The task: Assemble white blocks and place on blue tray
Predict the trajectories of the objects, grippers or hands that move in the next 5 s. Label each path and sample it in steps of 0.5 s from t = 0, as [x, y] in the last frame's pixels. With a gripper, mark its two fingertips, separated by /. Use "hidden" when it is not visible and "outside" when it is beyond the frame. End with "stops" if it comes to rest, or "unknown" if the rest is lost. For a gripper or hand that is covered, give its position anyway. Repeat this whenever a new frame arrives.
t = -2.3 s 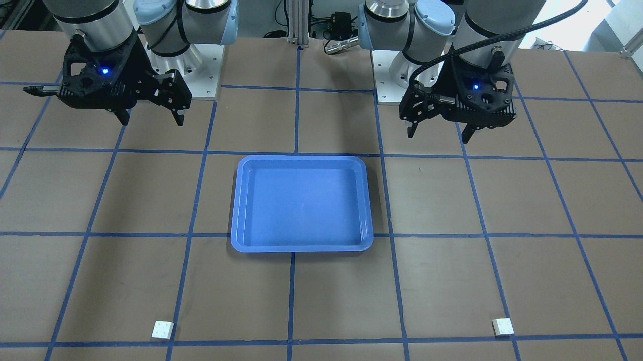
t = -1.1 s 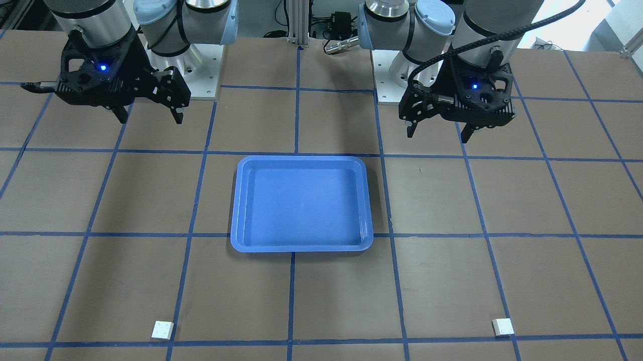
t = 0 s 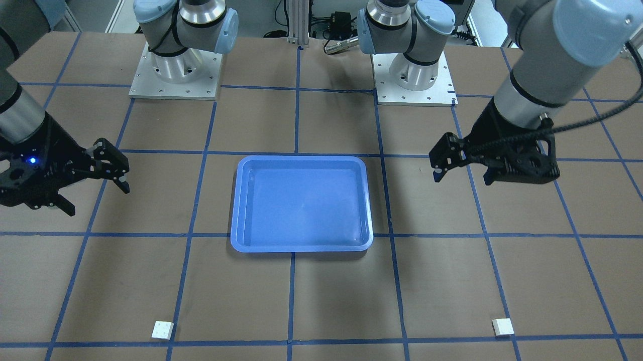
white block: [503, 326] [503, 326] [503, 326] [503, 326] [503, 326] [503, 326] [503, 326] [503, 326] [503, 325] [487, 317] [472, 308]
robot's left gripper: [482, 187]/[437, 184] [499, 251]/[455, 248] [522, 295]/[479, 295] [529, 315]/[489, 315] [535, 319]/[496, 321] [524, 316]/[487, 316] [522, 323]/[486, 321] [514, 326]/[483, 325] [509, 327]/[488, 326] stops
robot's right gripper: [127, 192]/[78, 212] [122, 235]/[79, 262] [124, 256]/[85, 291] [132, 277]/[97, 312] [134, 288]/[102, 328] [136, 297]/[106, 340] [142, 303]/[114, 346] [154, 303]/[131, 346] [163, 308]/[145, 352] [163, 313]/[148, 357] [167, 308]/[153, 352]

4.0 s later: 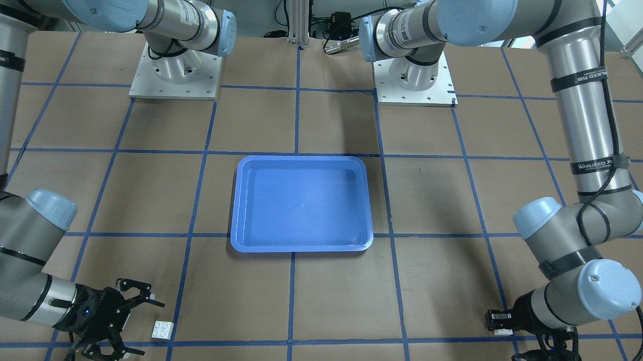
white block: [162, 329] [162, 329] [162, 329] [162, 329] [165, 327] [171, 320] [185, 294] [202, 264] [222, 231] [237, 223] [249, 215]
white block: [503, 326] [488, 317] [472, 309] [457, 300] hidden hidden hidden hidden [304, 199] stops
robot's left gripper: [509, 327]/[488, 326] [507, 327]/[492, 327] [505, 326]/[491, 326] [470, 306]/[455, 306] [414, 257]/[399, 258] [355, 220]/[340, 221] [324, 203]/[311, 204] [313, 199]/[300, 200] [310, 197]/[297, 198] [315, 196]/[292, 198] [329, 198]/[296, 201]
robot's right gripper: [163, 307]/[145, 351] [163, 313]/[147, 357] [167, 308]/[153, 352] [168, 311]/[159, 344] [169, 318]/[164, 336] [172, 314]/[167, 333] [183, 292]/[178, 311] [203, 253]/[200, 271] [222, 225]/[220, 241] [238, 216]/[236, 231] [248, 210]/[246, 224]

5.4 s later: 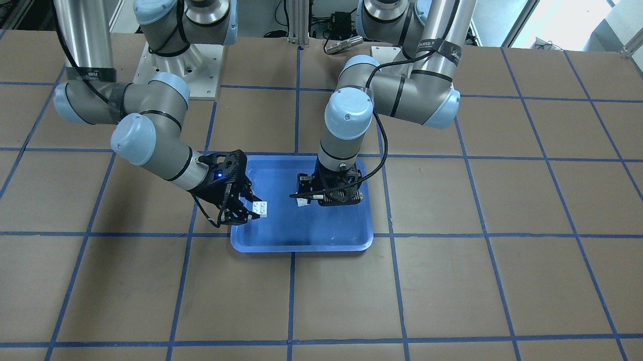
white block: [259, 209] [270, 203] [278, 199] [280, 201] [283, 200] stops
robot's left gripper: [339, 198]/[307, 200] [339, 196]/[320, 197] [329, 197]/[327, 198] [319, 196]/[318, 196] [313, 193]/[313, 193] stops
robot's right gripper: [259, 204]/[257, 217] [273, 197]/[272, 209] [277, 194]/[277, 207] [280, 197]/[280, 210] [284, 196]/[283, 208] [287, 195]/[287, 207] [290, 194]/[290, 206] [290, 194]/[290, 206] [290, 192]/[290, 207] [289, 190]/[289, 210] [288, 188]/[286, 211]

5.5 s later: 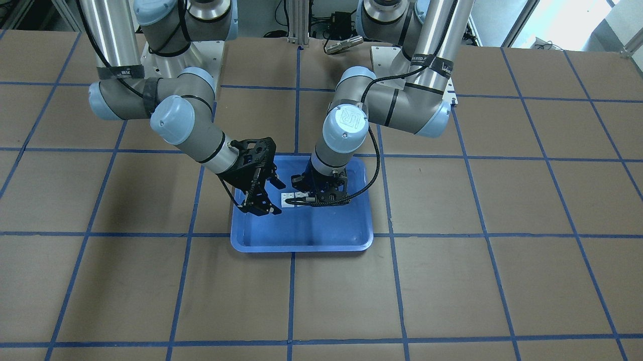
robot's left gripper: [310, 194]/[310, 194] [309, 194]/[309, 194] [309, 194]/[308, 194] [308, 194]/[308, 194] [309, 194]/[308, 194] [309, 195]/[308, 195] [308, 195]/[308, 195] [309, 195]/[309, 195] [330, 200]/[328, 200] [378, 188]/[375, 188] [422, 153]/[414, 153]
robot's right gripper: [282, 189]/[277, 212] [276, 190]/[269, 214] [272, 189]/[265, 212] [264, 190]/[254, 213] [246, 193]/[225, 215] [224, 201]/[192, 219] [203, 186]/[161, 198] [181, 159]/[134, 165] [182, 131]/[137, 131] [183, 109]/[139, 103] [181, 111]/[137, 103]

